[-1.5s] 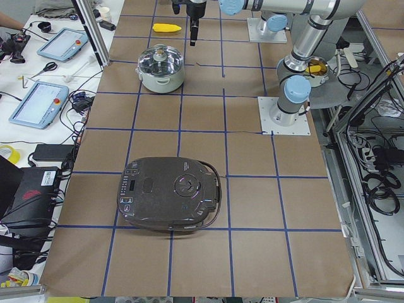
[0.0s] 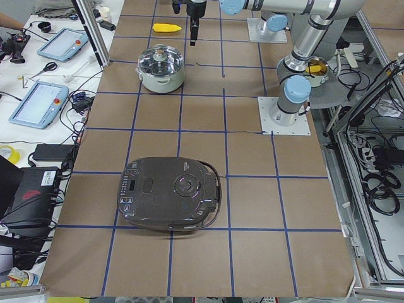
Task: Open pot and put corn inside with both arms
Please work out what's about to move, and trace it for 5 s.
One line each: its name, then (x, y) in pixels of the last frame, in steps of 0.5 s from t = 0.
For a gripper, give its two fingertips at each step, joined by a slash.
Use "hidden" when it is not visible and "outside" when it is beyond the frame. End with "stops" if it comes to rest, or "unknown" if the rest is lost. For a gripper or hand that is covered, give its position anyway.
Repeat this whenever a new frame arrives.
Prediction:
yellow corn cob: (166, 28) (166, 28) (166, 28) (166, 28) (166, 28) (166, 28) hidden hidden hidden (159, 15) hidden
left gripper: outside outside outside outside (168, 12)/(168, 8) (160, 24)/(160, 19) (160, 28)/(160, 23) (162, 29)/(162, 26) (160, 22)/(160, 18) (157, 18)/(157, 14) (156, 18)/(156, 14)
right gripper: (193, 46)/(193, 40) (193, 46)/(193, 40) (193, 46)/(193, 40) (193, 46)/(193, 40) (193, 46)/(193, 40) (179, 53)/(180, 47) (168, 56)/(169, 50) (159, 57)/(160, 51) (158, 59)/(158, 53) (156, 60)/(157, 54) (153, 60)/(154, 55)

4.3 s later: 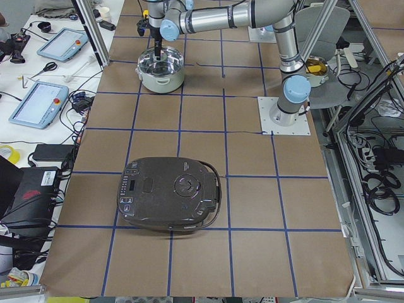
glass pot lid: (160, 59) (157, 60) (155, 61) (159, 74) (167, 99) (172, 113) (173, 118) (175, 124) (176, 129) stops
yellow corn cob: (159, 15) hidden hidden hidden (157, 25) (158, 35) (159, 50) (160, 66) (161, 70) stops
left gripper: (158, 18)/(158, 14) (157, 18)/(157, 14) (156, 18)/(156, 14) (156, 20)/(156, 16) (155, 26)/(156, 21) (155, 34)/(155, 29) (154, 43)/(155, 39) (154, 53)/(154, 48) (159, 34)/(159, 30) outside outside
right gripper: (158, 61)/(158, 54) (155, 60)/(155, 55) (152, 59)/(153, 55) (156, 73)/(157, 68) (164, 98)/(164, 93) (168, 112)/(169, 107) (171, 118)/(171, 113) (173, 124)/(173, 119) (174, 128)/(174, 123) (172, 125)/(172, 119) (169, 115)/(170, 108)

